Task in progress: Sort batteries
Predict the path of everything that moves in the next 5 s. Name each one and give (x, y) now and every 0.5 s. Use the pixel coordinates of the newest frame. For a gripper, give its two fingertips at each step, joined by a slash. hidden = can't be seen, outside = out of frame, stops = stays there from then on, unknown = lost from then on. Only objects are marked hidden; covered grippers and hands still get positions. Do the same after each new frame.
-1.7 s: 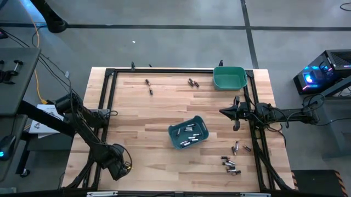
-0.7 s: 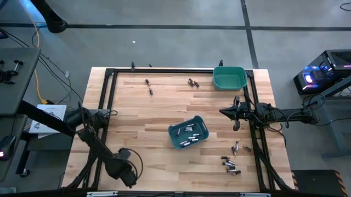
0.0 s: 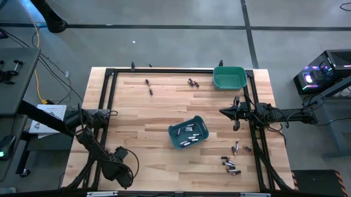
robot's left gripper: (109, 159)/(109, 159) (110, 162)/(110, 162) (114, 158)/(114, 158) (109, 163)/(109, 163) (112, 164)/(112, 164) (109, 160)/(109, 160) (109, 161)/(109, 161) (115, 165)/(118, 167) (114, 166)/(120, 170) (118, 170)/(122, 172) (128, 162)/(129, 163)

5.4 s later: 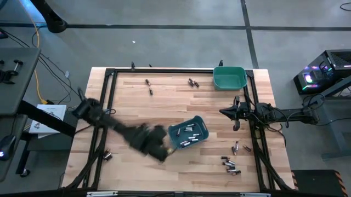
robot's left gripper: (161, 136)/(162, 137) (183, 127)/(183, 128) (181, 132)/(181, 135) (176, 122)/(177, 128) (130, 144)/(132, 149) (112, 151)/(115, 155) (111, 154)/(115, 159) (107, 155)/(112, 162) (108, 156)/(114, 162) (105, 162)/(112, 167) (108, 161)/(115, 166)

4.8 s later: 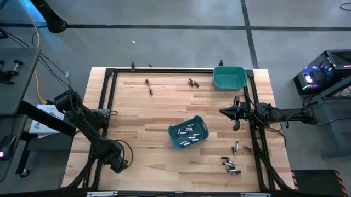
black and copper battery: hidden hidden hidden hidden hidden hidden hidden (193, 176) (204, 179) (216, 183) (226, 186)
robot's left gripper: (105, 161)/(112, 166) (111, 160)/(118, 165) (109, 156)/(116, 161) (112, 159)/(116, 162) (138, 153)/(138, 154) (160, 143)/(160, 143) (172, 168)/(169, 172) (190, 169)/(183, 172) (191, 151)/(189, 155) (181, 142)/(181, 144) (181, 141)/(181, 142)

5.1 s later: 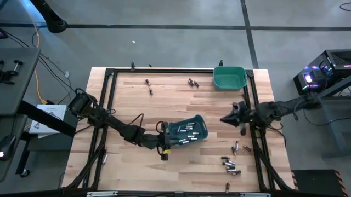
black and copper battery: (228, 187) (235, 189) hidden hidden hidden hidden hidden hidden hidden hidden hidden
robot's right gripper: (219, 121)/(219, 121) (234, 153)/(234, 153) (240, 189)/(239, 187) (241, 196)/(235, 190) (240, 195)/(234, 189) (238, 188)/(233, 183) (231, 186)/(231, 185) (209, 133)/(210, 132) (225, 78)/(225, 78) (219, 81)/(220, 81) (217, 82)/(220, 82)

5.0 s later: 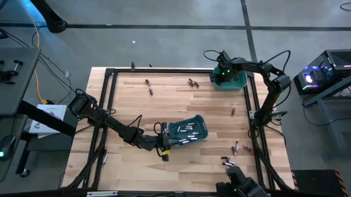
robot's left gripper: (181, 140)/(182, 142) (181, 140)/(182, 142) (182, 139)/(182, 141) (180, 129)/(180, 131) (163, 118)/(164, 120) (160, 121)/(161, 122) stops
robot's right gripper: (217, 82)/(220, 82) (220, 74)/(225, 74) (220, 68)/(224, 66) (205, 94)/(208, 90) (193, 81)/(198, 76) (195, 85)/(199, 82) (197, 85)/(198, 85) (206, 75)/(206, 74) (220, 79)/(220, 79) (221, 81)/(221, 81) (220, 77)/(225, 77)

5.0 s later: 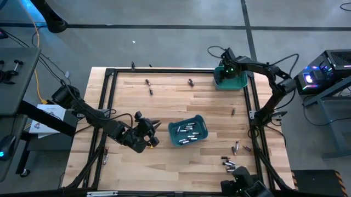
robot's right gripper: (220, 77)/(225, 77) (201, 70)/(205, 68) (190, 86)/(193, 83) (189, 88)/(193, 85) (188, 86)/(191, 83) (192, 82)/(196, 79) (193, 83)/(195, 80) (196, 80)/(196, 80) (219, 77)/(219, 77) (230, 86)/(231, 86) (230, 87)/(230, 87)

